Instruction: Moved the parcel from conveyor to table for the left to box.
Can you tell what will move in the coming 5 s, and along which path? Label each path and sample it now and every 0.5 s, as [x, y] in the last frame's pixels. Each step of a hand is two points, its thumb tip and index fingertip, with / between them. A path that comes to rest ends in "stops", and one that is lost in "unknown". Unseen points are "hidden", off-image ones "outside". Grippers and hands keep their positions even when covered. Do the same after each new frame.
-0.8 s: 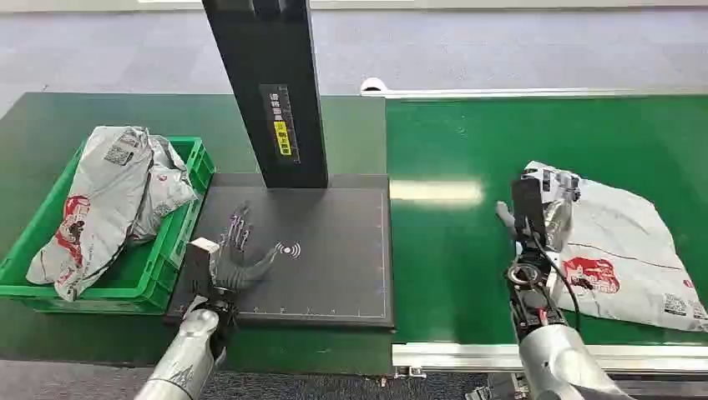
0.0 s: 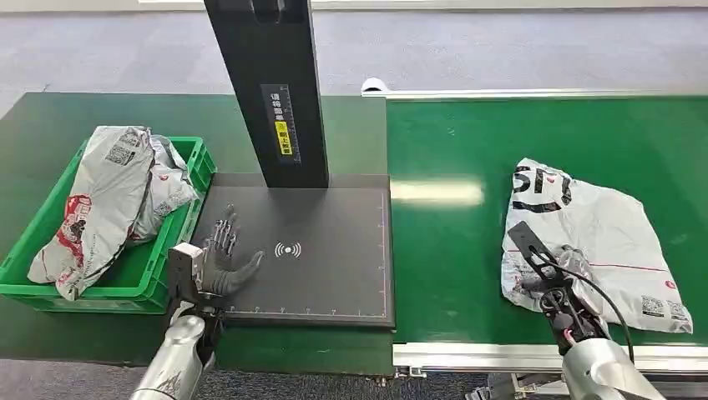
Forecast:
white SF plastic parcel: [591, 249] [582, 202] [574, 156] [502, 119] [315, 206] [278, 256] [306, 220] [300, 225] [300, 226] [311, 222] [327, 213]
left robot hand: [262, 253]/[232, 207] [257, 242]/[222, 200] [252, 232]/[213, 194] [244, 215]/[198, 183] [206, 201]/[159, 175] [179, 202]/[127, 183] [156, 211]/[87, 192] [168, 203]/[98, 182] [179, 198]/[106, 174] [197, 197]/[124, 168] [263, 211]/[204, 164]
right robot hand: [524, 284]/[548, 262] [531, 260]/[559, 241] [539, 236]/[570, 220] [498, 219]/[527, 200] [322, 251]/[342, 258] [277, 290]/[297, 298] [306, 249]/[322, 264] [304, 250]/[323, 259] [306, 261]/[320, 234] [320, 267]/[330, 192] [351, 238]/[378, 170]

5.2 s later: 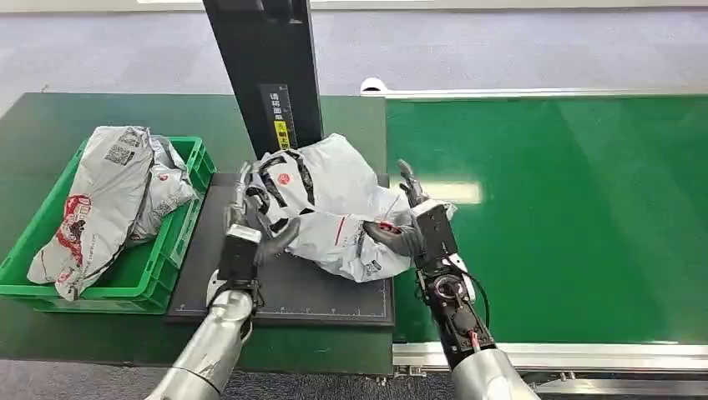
white SF plastic parcel: [335, 210] [366, 210] [365, 212] [279, 198] [163, 168] [106, 171] [111, 188] [116, 194] [126, 194] [141, 191] [153, 188]
left robot hand: [298, 221]/[247, 165] [309, 234]/[293, 213] [308, 224]/[293, 210] [199, 195]/[194, 184] [60, 195]/[60, 176] [9, 201]/[2, 182] [3, 192]/[1, 178] [3, 203]/[2, 179] [11, 217]/[6, 195] [23, 233]/[11, 221] [33, 245]/[16, 241]
right robot hand: [365, 225]/[400, 161] [371, 223]/[406, 159] [368, 224]/[403, 160] [370, 220]/[405, 161] [374, 219]/[410, 162] [374, 224]/[408, 167] [371, 227]/[404, 169] [369, 228]/[401, 170] [367, 230]/[399, 171] [365, 232]/[395, 172] [363, 234]/[393, 173]

